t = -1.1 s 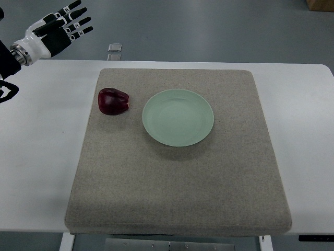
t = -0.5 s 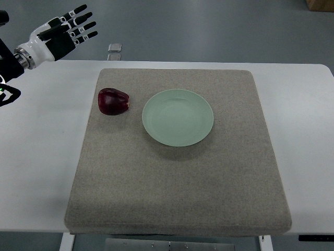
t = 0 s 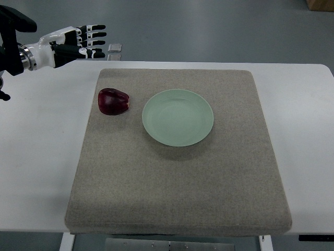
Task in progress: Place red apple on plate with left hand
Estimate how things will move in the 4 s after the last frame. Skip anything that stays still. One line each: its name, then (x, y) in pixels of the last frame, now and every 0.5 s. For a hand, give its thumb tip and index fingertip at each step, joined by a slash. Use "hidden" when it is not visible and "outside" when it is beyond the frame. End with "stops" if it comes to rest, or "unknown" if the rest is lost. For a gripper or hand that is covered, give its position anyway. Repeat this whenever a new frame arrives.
dark red apple: (113, 101) (113, 101) (113, 101) (113, 102) (113, 102) (146, 97) (164, 108) (171, 111) (172, 110)
black and white robot hand: (104, 55)/(105, 27) (104, 81)/(112, 50) (103, 108)/(119, 74) (107, 118)/(124, 88) (113, 118)/(127, 96) (145, 114)/(163, 94) (161, 124)/(181, 102) (163, 113)/(186, 77) (151, 53)/(153, 17)

